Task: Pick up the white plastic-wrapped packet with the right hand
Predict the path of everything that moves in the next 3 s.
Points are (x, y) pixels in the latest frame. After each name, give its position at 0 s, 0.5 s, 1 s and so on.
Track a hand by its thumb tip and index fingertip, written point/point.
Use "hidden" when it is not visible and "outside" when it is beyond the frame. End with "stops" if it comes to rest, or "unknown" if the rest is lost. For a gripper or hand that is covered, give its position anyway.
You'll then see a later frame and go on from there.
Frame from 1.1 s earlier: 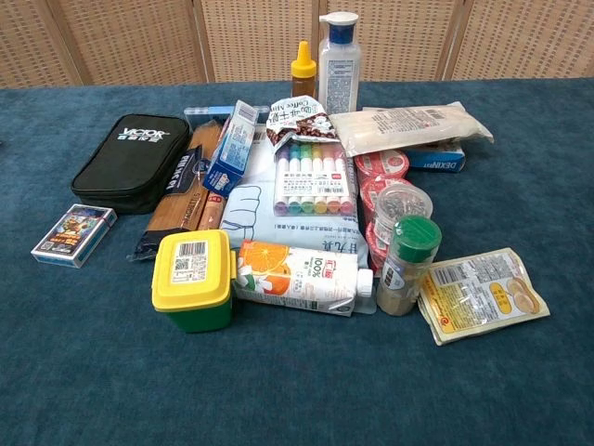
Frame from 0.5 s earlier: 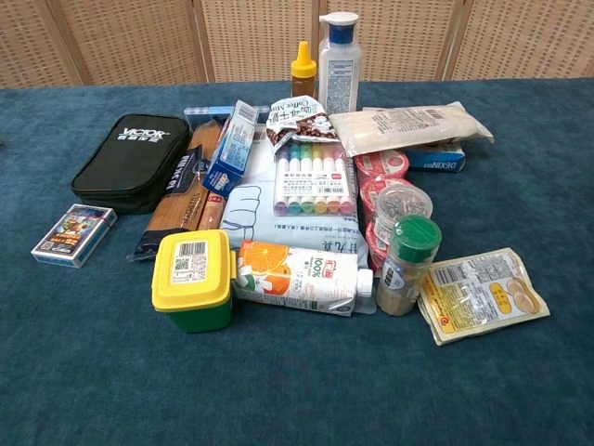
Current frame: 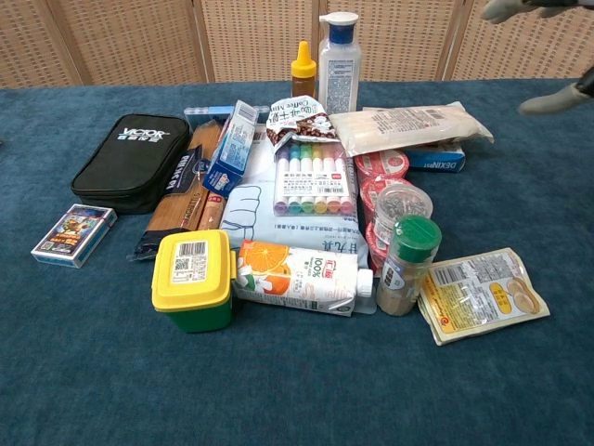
white plastic-wrapped packet: (407, 128) (407, 128) (407, 128) (408, 128) (411, 130) (428, 128) (452, 90)
right robot hand: (522, 109)/(483, 17) (442, 124)/(402, 52) (418, 135)/(381, 76) (426, 148)/(392, 96) (429, 154)/(402, 110) (434, 146)/(418, 107) (457, 111)/(444, 65)

